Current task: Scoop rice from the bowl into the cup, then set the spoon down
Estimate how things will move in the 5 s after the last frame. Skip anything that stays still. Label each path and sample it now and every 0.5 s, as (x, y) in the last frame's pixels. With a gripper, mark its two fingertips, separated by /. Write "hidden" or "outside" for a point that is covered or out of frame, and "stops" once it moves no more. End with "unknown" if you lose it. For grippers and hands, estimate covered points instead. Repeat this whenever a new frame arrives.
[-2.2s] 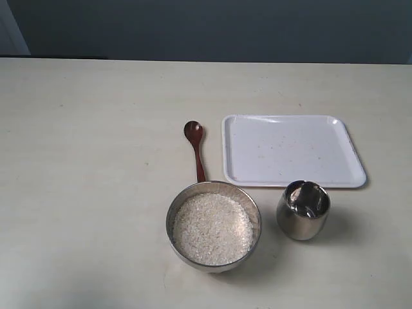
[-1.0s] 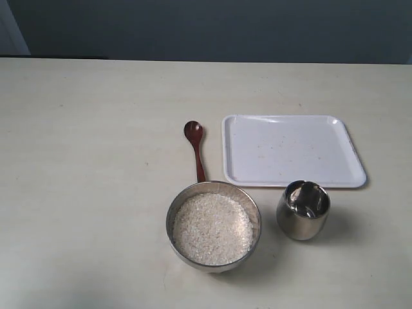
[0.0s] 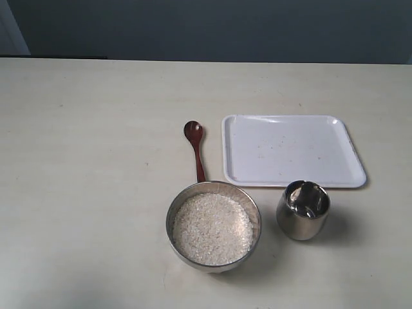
dark red wooden spoon: (196, 151) (196, 151) (196, 151) (196, 151) (196, 151) (196, 151) (196, 151) (196, 151) (193, 154) (201, 102) (221, 59)
robot's right gripper: outside outside outside (310, 81)/(310, 81) (218, 114)/(230, 107) (191, 151)/(215, 143) (187, 173)/(209, 163) (187, 179)/(209, 170) (196, 179)/(207, 174) (178, 140)/(186, 137) (225, 68)/(232, 60)

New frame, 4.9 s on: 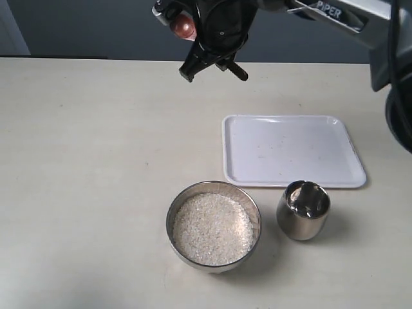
dark red wooden spoon: (209, 49) (268, 101) (264, 170) (267, 184) (269, 198) hidden hidden hidden hidden hidden hidden
robot's right gripper: (223, 69)/(230, 62) (285, 120)/(291, 110) (289, 179)/(288, 166) (300, 201)/(297, 188) (304, 180)/(301, 167) (287, 198)/(282, 186) (287, 199)/(282, 186) (280, 214)/(275, 201) (282, 228)/(277, 215) (282, 230)/(277, 217) (282, 240)/(279, 226)

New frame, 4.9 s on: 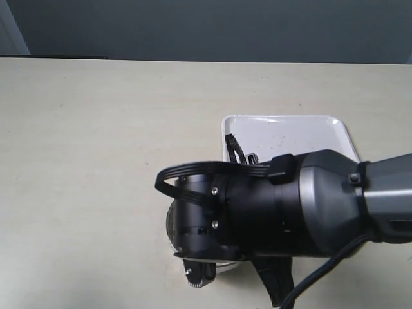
dark red wooden spoon: hidden (261, 234) (266, 230) (272, 226) (288, 219) (312, 210) (335, 201) (352, 200) (367, 211) (371, 213) (372, 207)
robot's right gripper: (282, 236)/(278, 222) (290, 244)/(290, 230) (293, 242)/(293, 227) (295, 252)/(298, 238) (303, 239)/(308, 227) (332, 237)/(338, 225) (358, 233)/(365, 222) (374, 233)/(382, 223) (396, 252)/(402, 241) (402, 246)/(408, 235) (406, 237)/(411, 225)

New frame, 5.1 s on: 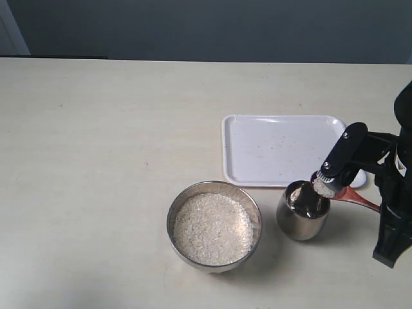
dark red wooden spoon: (372, 205) (368, 204) (364, 199) (360, 192) (356, 185) (355, 185) (355, 185) (355, 184) (362, 187) (361, 186) (358, 183)
robot's right gripper: (406, 237)/(411, 225) (408, 234)/outside (401, 218)/(404, 205) (401, 215)/(404, 202) (398, 203)/(400, 189) (397, 204)/(399, 191) (397, 204)/(399, 191) (398, 204)/(400, 190) (405, 213)/(407, 199) (405, 210)/(407, 196) (401, 202)/(403, 188)

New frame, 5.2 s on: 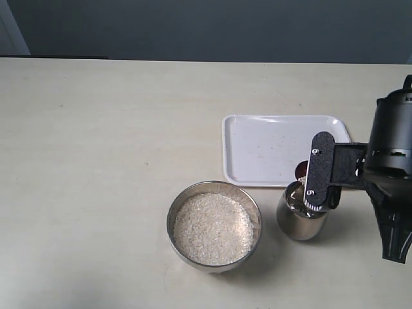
dark red wooden spoon: (357, 182) (357, 180) (357, 182) (371, 196) (372, 193) (360, 195) (360, 190) (361, 189) (360, 187) (360, 192) (340, 139)
robot's right gripper: (401, 202)/(403, 188) (402, 200)/(403, 186) (402, 200)/(403, 186) outside outside (404, 198)/(402, 184) (404, 190)/(402, 176) (404, 180)/(401, 166) (404, 180)/(401, 166) (400, 214)/(403, 200) (355, 173)/(366, 166)

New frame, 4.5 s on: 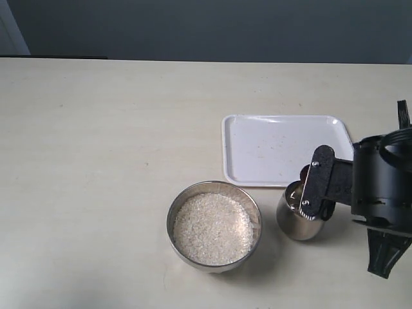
dark red wooden spoon: (360, 192) (340, 139) (342, 108) (321, 127) (313, 138) (310, 144) stops
robot's right gripper: (400, 214)/(403, 200) (355, 173)/(366, 166) (351, 127)/(361, 126) (321, 149)/(329, 148) (313, 162)/(321, 161) (310, 160)/(327, 159) (338, 48)/(339, 48) (390, 39)/(390, 39) (381, 103)/(382, 103) outside outside

